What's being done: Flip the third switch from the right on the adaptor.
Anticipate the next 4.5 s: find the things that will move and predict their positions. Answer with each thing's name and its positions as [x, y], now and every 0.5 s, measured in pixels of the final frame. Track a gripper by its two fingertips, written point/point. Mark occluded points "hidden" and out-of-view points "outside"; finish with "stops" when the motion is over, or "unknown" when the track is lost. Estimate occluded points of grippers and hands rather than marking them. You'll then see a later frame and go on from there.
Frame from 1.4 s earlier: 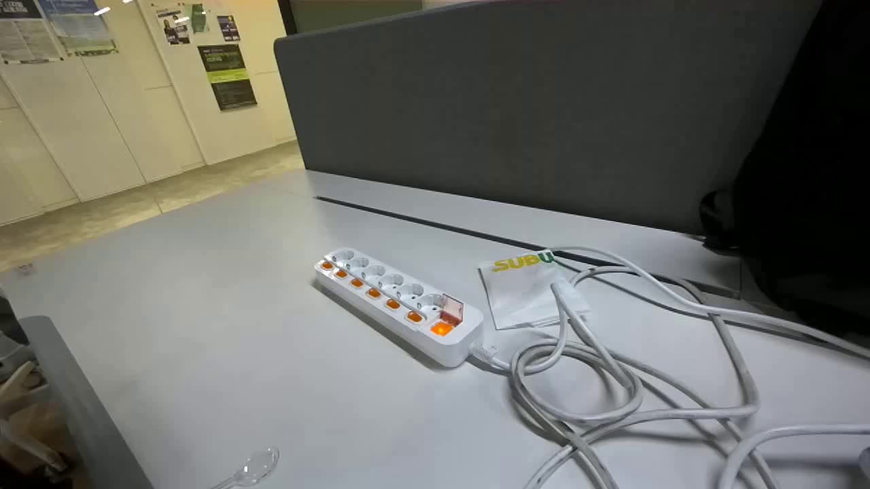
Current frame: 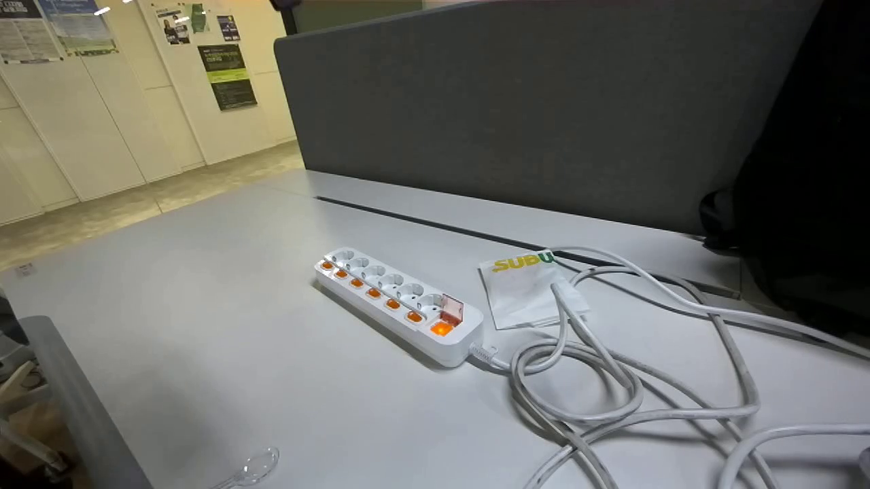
black robot gripper: outside outside [370, 217]/[378, 215] [384, 250]/[392, 247] [381, 259]/[389, 256] [381, 278]/[389, 275] [381, 299]/[389, 296] [382, 303]/[390, 300] [383, 306]/[391, 304] [385, 310]/[391, 307]

